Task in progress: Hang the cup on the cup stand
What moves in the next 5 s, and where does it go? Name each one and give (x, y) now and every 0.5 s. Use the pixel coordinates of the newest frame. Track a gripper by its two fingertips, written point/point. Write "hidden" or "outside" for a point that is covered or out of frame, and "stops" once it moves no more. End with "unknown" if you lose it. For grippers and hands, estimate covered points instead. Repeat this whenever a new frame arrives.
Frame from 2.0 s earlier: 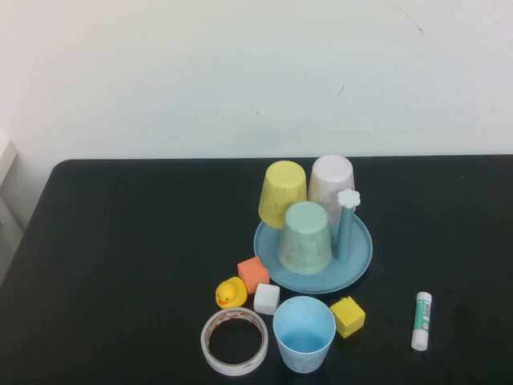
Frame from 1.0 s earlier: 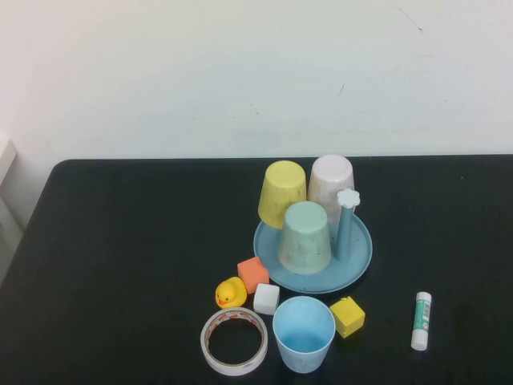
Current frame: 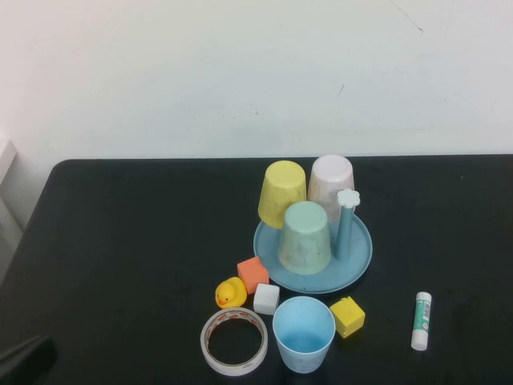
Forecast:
light blue plastic cup: (304, 334) (304, 334) (304, 334) (304, 334) (303, 333) (293, 324) (262, 290) (243, 238) (228, 162) (246, 164) (249, 164)
robot's left gripper: (44, 345)/(44, 345) (112, 319)/(112, 319) (236, 298)/(238, 300) (276, 307)/(308, 333) (297, 325)/(309, 333) (292, 320)/(293, 320) (245, 278)/(245, 278) (222, 216)/(222, 216) (195, 150)/(196, 151) (218, 157)/(219, 157) (220, 157)/(220, 158)
robot's right gripper: outside outside outside outside outside outside outside outside (494, 307)/(494, 307) (384, 193)/(385, 234) (297, 99)/(315, 152)

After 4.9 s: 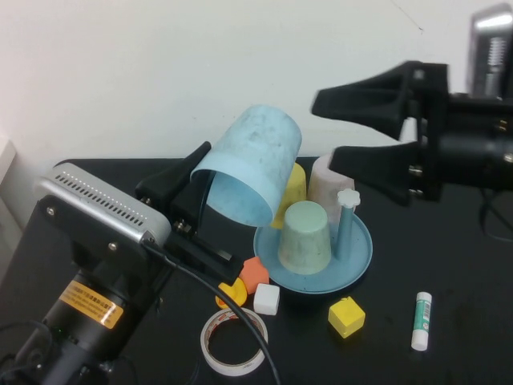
light blue plastic cup: (249, 164) (248, 160) (246, 156) (274, 121) (334, 126) (358, 153) (354, 174) (347, 197) (346, 209) (347, 217) (347, 222)
robot's left gripper: (220, 157)/(220, 158) (220, 157)/(220, 157) (215, 154)/(220, 157) (211, 186)/(245, 208) (126, 298)/(126, 298) (130, 301)/(130, 301) (132, 303)/(132, 303) (132, 303)/(132, 303) (134, 315)/(134, 315) (122, 314)/(122, 314) (127, 314)/(127, 314)
robot's right gripper: (313, 104)/(330, 157) (239, 110)/(263, 161) (227, 113)/(249, 154) (254, 63)/(275, 95) (327, 116)/(350, 87) (326, 147)/(351, 122) (327, 169)/(351, 145) (320, 192)/(342, 168) (322, 187)/(347, 162) (378, 106)/(379, 106) (511, 160)/(511, 159)

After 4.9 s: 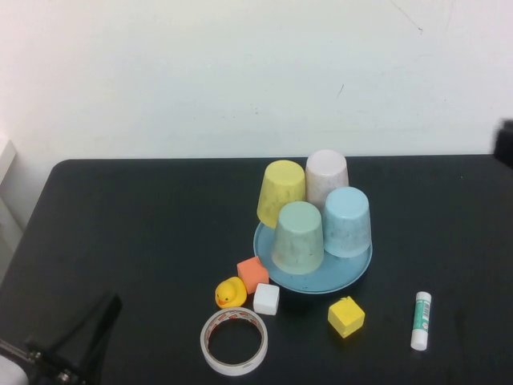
robot's left gripper: (115, 300)/(115, 300) (175, 298)/(175, 298) (116, 382)/(116, 382) outside outside outside outside outside outside outside outside
robot's right gripper: (489, 134)/(489, 133) (506, 248)/(506, 247) (505, 250)/(505, 249) (505, 249)/(506, 249) (505, 249)/(506, 249) outside outside outside outside stops

